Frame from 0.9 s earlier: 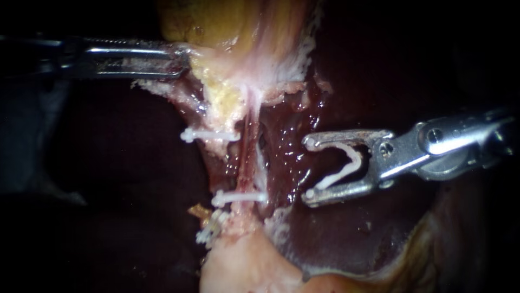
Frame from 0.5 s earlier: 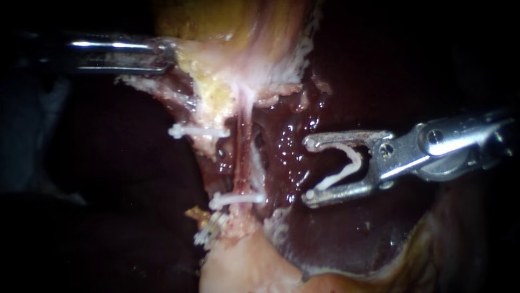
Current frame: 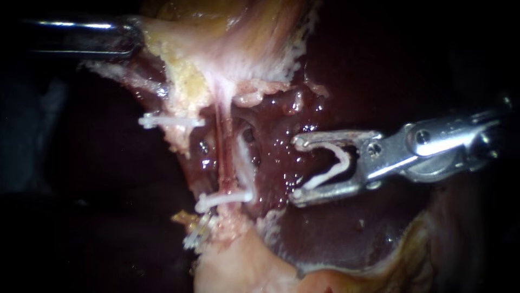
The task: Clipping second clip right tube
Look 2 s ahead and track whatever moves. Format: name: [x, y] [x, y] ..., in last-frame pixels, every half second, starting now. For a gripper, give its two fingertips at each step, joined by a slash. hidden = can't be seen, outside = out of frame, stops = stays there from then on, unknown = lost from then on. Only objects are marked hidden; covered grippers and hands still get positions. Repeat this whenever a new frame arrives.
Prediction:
white surgical clip: [327, 164] [275, 171] [243, 182] [224, 189] [218, 211]
right gripper: [294, 142]/[290, 198] [250, 151]/[241, 206] [217, 165]/[208, 213] [197, 175]/[191, 220] [188, 195]/[182, 243]

